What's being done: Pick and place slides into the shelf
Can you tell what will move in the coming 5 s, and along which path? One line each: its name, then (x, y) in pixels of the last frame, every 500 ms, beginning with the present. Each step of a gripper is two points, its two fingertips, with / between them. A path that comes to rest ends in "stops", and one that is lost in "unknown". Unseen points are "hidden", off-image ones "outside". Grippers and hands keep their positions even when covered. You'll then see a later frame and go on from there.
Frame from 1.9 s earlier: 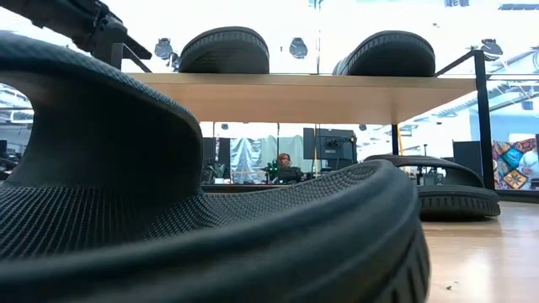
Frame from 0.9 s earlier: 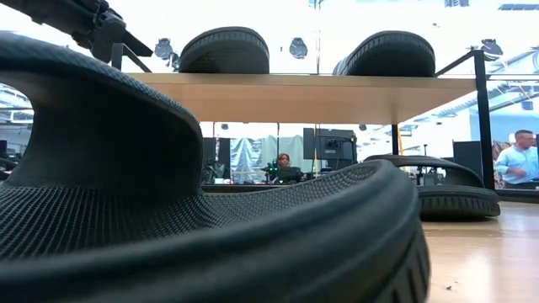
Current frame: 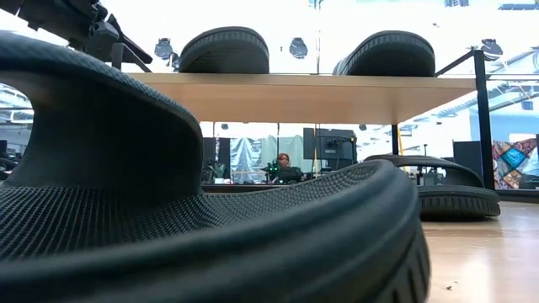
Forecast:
black slide sandal: (190, 200) (190, 200) (190, 200) (190, 200) (190, 200) (190, 200) (190, 200) (177, 205) (153, 212) (130, 215) (107, 217)
robot's left gripper: (153, 61)/(153, 61) (153, 61)/(153, 61) (152, 68)/(152, 69) (151, 71)/(152, 71) (148, 79)/(148, 80) (143, 87)/(143, 88) stops
robot's right gripper: outside outside outside (345, 30)/outside outside outside outside/(185, 55) (104, 14)/(167, 128) (131, 111)/(185, 186) (92, 50)/(142, 132) (71, 132)/(124, 195)

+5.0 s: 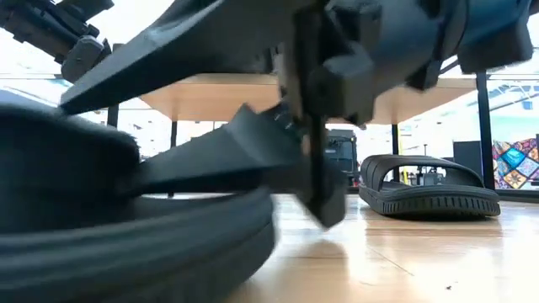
black slide sandal: (105, 217) (88, 210) (72, 212) (72, 219) (72, 219) (72, 220) (78, 221) (89, 217) (98, 189) (111, 121) (124, 54)
robot's left gripper: (143, 85)/(144, 86) (143, 87)/(143, 88) (143, 89)/(143, 90) (87, 103)/(85, 104) outside outside outside outside outside outside outside
robot's right gripper: (54, 128)/(109, 195) (30, 108)/(73, 159) (33, 12)/(34, 13) (64, 102)/(64, 102) (73, 125)/(73, 125) (72, 127)/(72, 127) outside/(30, 94) (30, 88)/(75, 161) (49, 91)/(82, 149) (55, 99)/(71, 129) outside

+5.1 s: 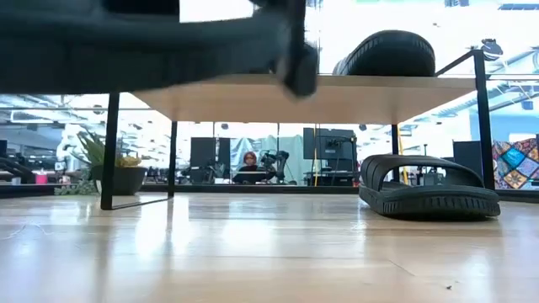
black slide sandal: (126, 40) (201, 26) (281, 39) (295, 81) (278, 121) (262, 135) (256, 152) (252, 173) (236, 154) (233, 167) (230, 180)
robot's right gripper: outside outside outside (299, 33)/(299, 34) (275, 93)/(275, 94) (268, 95)/(268, 95) (249, 119)/(249, 119) (253, 144)/(253, 144) (230, 119)/(236, 130) (214, 103)/(236, 148) (198, 114)/(222, 167)

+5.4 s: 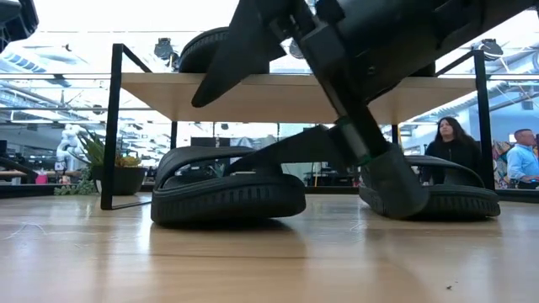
black slide sandal: (227, 190) (227, 190) (227, 190) (227, 190) (227, 190) (227, 190) (227, 190) (227, 190) (227, 190) (212, 188) (201, 175)
robot's left gripper: outside outside outside outside outside (209, 51)/(209, 51) (217, 83)/(217, 83) (213, 129)/(200, 151) (231, 124)/(225, 168) (225, 151)/(214, 185) (209, 171)/(208, 172)
robot's right gripper: (193, 111)/(220, 171) outside outside outside outside outside outside stops

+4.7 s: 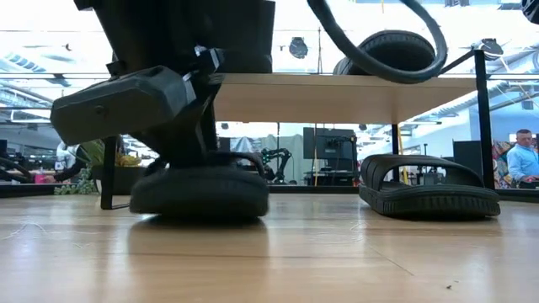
black slide sandal: (202, 187) (200, 167) (226, 143) (232, 182) (231, 186) (234, 189) (247, 189) (250, 189) (250, 189) (247, 189) (237, 189)
robot's left gripper: (214, 166)/(206, 185) (214, 154)/(213, 156) (236, 122)/(236, 123) (245, 167)/(245, 168) (240, 182)/(240, 185) (249, 158)/(246, 188) (254, 104)/(242, 146) (274, 111)/(265, 119) (305, 178)/(305, 179) (246, 222)/(246, 222) (219, 221)/(219, 221)

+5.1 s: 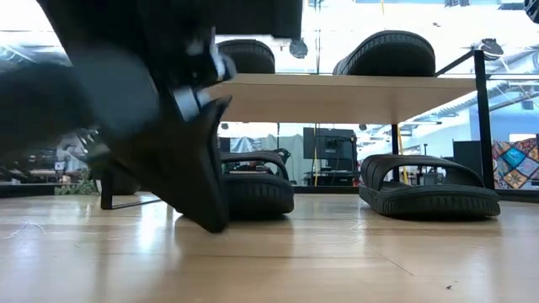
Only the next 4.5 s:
robot's left gripper: (220, 224)/(220, 224) outside outside outside outside outside outside (148, 41)/(148, 41) (128, 48)/(128, 48) (116, 70)/(116, 70)
robot's right gripper: outside outside outside outside outside outside outside (446, 29)/(446, 29) stops

